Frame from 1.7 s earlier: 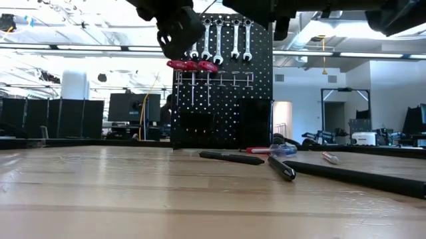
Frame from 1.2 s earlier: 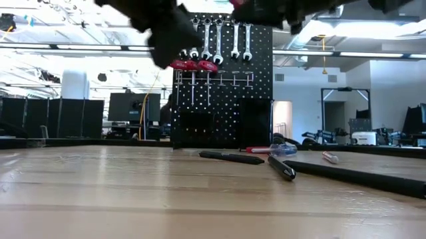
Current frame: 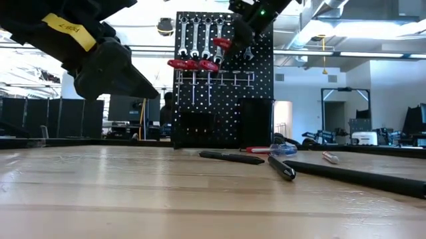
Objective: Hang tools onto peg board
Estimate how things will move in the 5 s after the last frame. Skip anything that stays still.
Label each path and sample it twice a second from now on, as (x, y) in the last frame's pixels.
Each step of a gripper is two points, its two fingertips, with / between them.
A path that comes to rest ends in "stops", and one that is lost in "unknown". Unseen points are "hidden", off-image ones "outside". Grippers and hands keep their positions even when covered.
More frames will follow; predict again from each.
red T-handle hex key: (222, 49) (226, 47) (230, 44) (231, 47) (229, 52) (225, 64) (225, 74) stops
clear and blue screwdriver: (280, 151) (280, 151) (280, 151) (280, 151) (280, 151) (280, 151) (280, 151) (280, 151) (280, 151) (283, 151) (316, 153)
orange-capped marker: (330, 157) (330, 157) (330, 157) (330, 157) (330, 157) (330, 157) (330, 157) (330, 157) (330, 157) (330, 157) (346, 158)
left gripper: (158, 96)/(156, 94) (160, 94)/(158, 92) (162, 92)/(160, 90) (165, 91)/(163, 88) (173, 85)/(171, 82) (180, 79)/(178, 76) (180, 78)/(178, 76) (177, 76)/(174, 73) (181, 79)/(179, 76) (182, 83)/(180, 81) (182, 85)/(180, 83)
right gripper: (226, 53)/(228, 44) (232, 49)/(233, 40) (238, 45)/(239, 37) (237, 50)/(239, 41) (235, 55)/(237, 46) (232, 62)/(232, 54) (240, 64)/(237, 57) (264, 75)/(266, 70) (269, 119)/(273, 117) (266, 143)/(264, 140) (259, 132)/(255, 129)

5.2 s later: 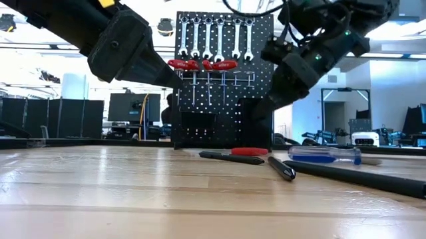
red T-handle hex key: (248, 151) (248, 151) (240, 142) (245, 93) (254, 35) (245, 35) (236, 46) (235, 51) (236, 55) (236, 59) (237, 66)
left gripper: (182, 86)/(180, 83) (182, 87)/(180, 84) (178, 94)/(176, 91) (183, 100)/(180, 97) (197, 98)/(195, 93) (195, 103)/(193, 99) stops
right gripper: (256, 119)/(252, 116) (258, 150)/(252, 145) (253, 145)/(251, 140) (257, 94)/(257, 87) (265, 34)/(264, 27) (255, 34)/(253, 27) (245, 44)/(243, 38) (245, 47)/(242, 41) (246, 50)/(242, 43) (248, 52)/(244, 46) (254, 53)/(251, 48)

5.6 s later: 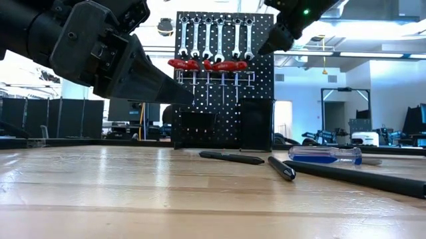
clear and blue screwdriver: (336, 155) (336, 155) (336, 155) (336, 155) (336, 155) (337, 155) (326, 146) (286, 61) (263, 13) (256, 25) (250, 40)
orange-capped marker: (356, 159) (356, 159) (356, 159) (356, 159) (356, 159) (356, 159) (340, 157) (312, 154) (302, 153) stops
right gripper: (260, 54)/(259, 50) (253, 53)/(250, 50) (246, 53)/(242, 50) (247, 48)/(244, 46) (287, 85)/(284, 83) (306, 145)/(303, 139) (299, 147)/(298, 140) (275, 54)/(276, 52) (263, 2)/(265, 0) (255, 10)/(257, 7) (247, 22)/(251, 18)

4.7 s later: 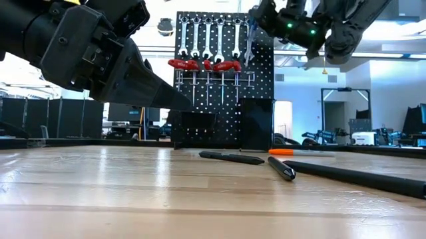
clear and blue screwdriver: (252, 32) (250, 45) (249, 57) (250, 65) stops
left gripper: (191, 106)/(189, 102) (190, 108)/(188, 104) (190, 110)/(188, 106) (190, 110)/(188, 106) (190, 110)/(188, 106) (190, 110)/(188, 106) (193, 109)/(191, 105) (200, 101)/(198, 97) (235, 59)/(232, 56) (269, 17)/(266, 16) outside
right gripper: (250, 15)/(253, 11) (245, 27)/(249, 23) (241, 38)/(246, 34) (242, 43)/(249, 38) (258, 38)/(262, 36) (303, 87)/(305, 83) (323, 144)/(320, 141) (322, 145)/(319, 142) (318, 87)/(318, 84) (313, 30)/(316, 26) (311, 8)/(316, 4)

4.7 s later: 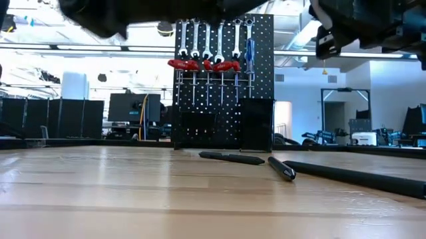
orange-capped marker: hidden (314, 1) (299, 16) (274, 41) (257, 61) (253, 101) (247, 153) (257, 154) (256, 154) (253, 154) (243, 152)
left gripper: (283, 0)/(280, 0) outside outside (278, 33)/(272, 29) (262, 49)/(256, 46) (259, 60)/(250, 57) (256, 80)/(251, 78) (242, 142)/(236, 140) (252, 144)/(244, 142) (262, 153)/(251, 149) (249, 152)/(242, 149)
right gripper: (311, 7)/(315, 3) (311, 9)/(316, 5) (300, 35)/(302, 29) (303, 79)/(303, 74) (304, 89)/(302, 85) stops

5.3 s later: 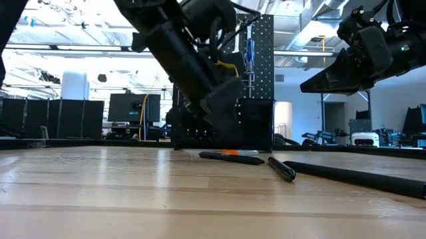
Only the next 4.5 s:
orange-capped marker: (239, 153) (254, 153) (255, 146) (251, 142) (257, 107) (269, 48) (263, 54) (258, 71) hidden hidden
left gripper: (242, 143)/(236, 141) (230, 151)/(230, 148) (219, 144)/(223, 140) (212, 131)/(220, 127) (201, 126)/(209, 123) (185, 124)/(189, 121) (185, 129)/(188, 122) (184, 130)/(187, 123) stops
right gripper: (302, 90)/(300, 85) (303, 91)/(301, 86) (270, 102)/(268, 97) (235, 125)/(234, 119) (238, 98)/(239, 92) (257, 35)/(260, 30) (255, 42)/(259, 38) (249, 61)/(254, 58) (246, 65)/(256, 64) (244, 56)/(248, 54)

